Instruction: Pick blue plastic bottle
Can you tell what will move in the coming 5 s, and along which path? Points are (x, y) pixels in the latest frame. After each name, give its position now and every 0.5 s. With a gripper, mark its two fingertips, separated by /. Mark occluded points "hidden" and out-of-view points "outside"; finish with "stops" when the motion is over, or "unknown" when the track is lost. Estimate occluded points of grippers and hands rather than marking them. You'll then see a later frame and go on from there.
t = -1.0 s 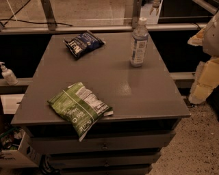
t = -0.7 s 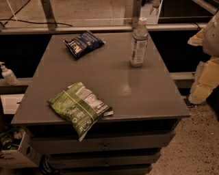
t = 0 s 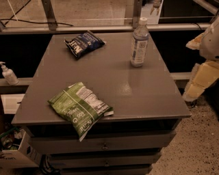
robot gripper: (186, 99)/(187, 45) (176, 92)/(182, 47) (167, 84)/(177, 43) (159, 75)/(172, 37) (152, 66)/(169, 33) (148, 61)/(168, 30) (145, 60)/(163, 32) (140, 59)/(157, 33) (135, 56)/(153, 32) (132, 54)/(148, 33) (131, 52)/(142, 36)

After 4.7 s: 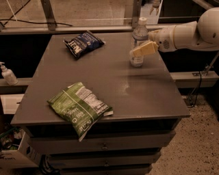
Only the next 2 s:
clear plastic bottle with blue label: (139, 44) (138, 44) (137, 43) (136, 39) (135, 27)
robot gripper: (131, 53)/(146, 34) (132, 51)/(141, 37) (131, 49)/(138, 38) (131, 44)/(137, 34) (129, 32)/(136, 24)

